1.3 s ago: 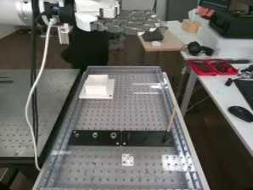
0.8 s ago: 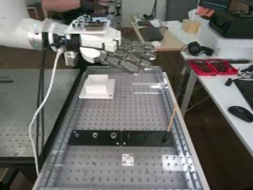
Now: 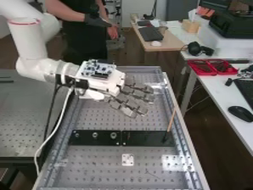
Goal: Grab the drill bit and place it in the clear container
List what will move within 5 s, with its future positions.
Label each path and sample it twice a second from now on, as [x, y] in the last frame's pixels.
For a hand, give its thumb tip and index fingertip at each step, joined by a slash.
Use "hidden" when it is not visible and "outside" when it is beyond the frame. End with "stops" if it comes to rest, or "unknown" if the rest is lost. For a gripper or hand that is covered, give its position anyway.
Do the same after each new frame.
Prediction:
five-fingered robot hand: [134, 94]/[153, 90] [141, 105]/[154, 103] [148, 116]/[156, 116] [151, 124]/[155, 125] [150, 127]/[154, 128] [148, 129]/[152, 129] [147, 130]/[150, 130] [147, 128]/[150, 129] [148, 127]/[151, 127] [148, 115]/[152, 115] [146, 81]/[149, 80]
human hand in black glove on the left: [107, 22]/[112, 26] [110, 26]/[115, 30] [113, 30]/[118, 34] [115, 33]/[119, 37] [116, 35]/[119, 38] [116, 37]/[120, 40] [116, 38]/[120, 41] [116, 36]/[120, 39] [116, 33]/[120, 36] [115, 21]/[120, 23] [115, 6]/[120, 8]
bare human hand on the right: [118, 28]/[117, 38] [115, 32]/[114, 39] [113, 35]/[111, 39] [111, 37]/[108, 40] [110, 38]/[106, 41] [111, 39]/[107, 42] [111, 39]/[108, 42] [110, 38]/[107, 41] [109, 37]/[106, 40] [110, 34]/[107, 40] [111, 30]/[109, 39]

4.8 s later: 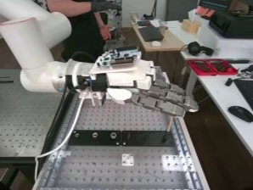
thin dark drill bit: hidden [143, 57] [139, 55] [141, 70] [143, 82] [144, 87] stops
five-fingered robot hand: [149, 100]/[153, 99] [140, 53]/[144, 52] [137, 52]/[140, 51] [139, 66]/[142, 65] [141, 74]/[149, 72] [142, 66]/[160, 62] [142, 54]/[164, 46] [141, 47]/[163, 37] [137, 42]/[165, 31] [127, 38]/[165, 26] [119, 33]/[159, 20]
human hand in black glove on the left: [115, 6]/[120, 8] outside [117, 9]/[122, 11] [119, 16]/[123, 18] [120, 19]/[125, 20] [117, 12]/[124, 13] [113, 3]/[120, 4] [113, 0]/[119, 1] outside outside outside
bare human hand on the right: [111, 30]/[109, 39] outside outside outside [122, 27]/[121, 35] [136, 27]/[139, 34] [145, 28]/[152, 34] outside outside outside outside

